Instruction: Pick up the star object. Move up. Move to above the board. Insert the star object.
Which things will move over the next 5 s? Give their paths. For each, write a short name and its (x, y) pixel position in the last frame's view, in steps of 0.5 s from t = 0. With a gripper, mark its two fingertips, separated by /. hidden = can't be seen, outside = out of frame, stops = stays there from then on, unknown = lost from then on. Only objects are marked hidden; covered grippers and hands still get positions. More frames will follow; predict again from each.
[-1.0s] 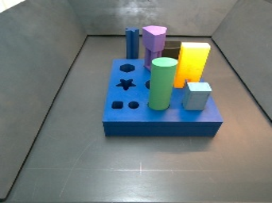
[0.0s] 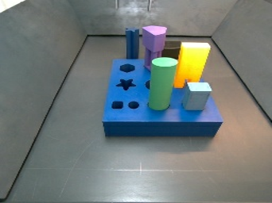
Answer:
dark blue star peg: (132, 44) (132, 44) (132, 44) (132, 44) (132, 44) (132, 43) (133, 39) (135, 25) (139, 8) hidden hidden
gripper: (148, 11)/(121, 10) (148, 29)/(121, 27) (147, 41)/(122, 40) (145, 43)/(121, 42) (138, 46)/(127, 46) (138, 45)/(127, 44) (140, 43)/(129, 43) (141, 29)/(129, 28) (146, 8)/(134, 8) outside outside

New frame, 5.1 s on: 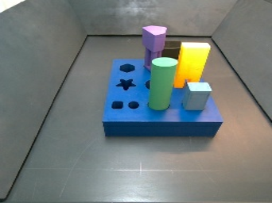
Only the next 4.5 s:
dark blue star peg: hidden hidden hidden hidden hidden (129, 14) (126, 39) (122, 57) (122, 62) (122, 67)
gripper: outside outside outside outside outside (143, 15)/(122, 12) (139, 44)/(121, 42) (134, 64)/(118, 61) (137, 68)/(122, 65) (136, 70)/(121, 67)

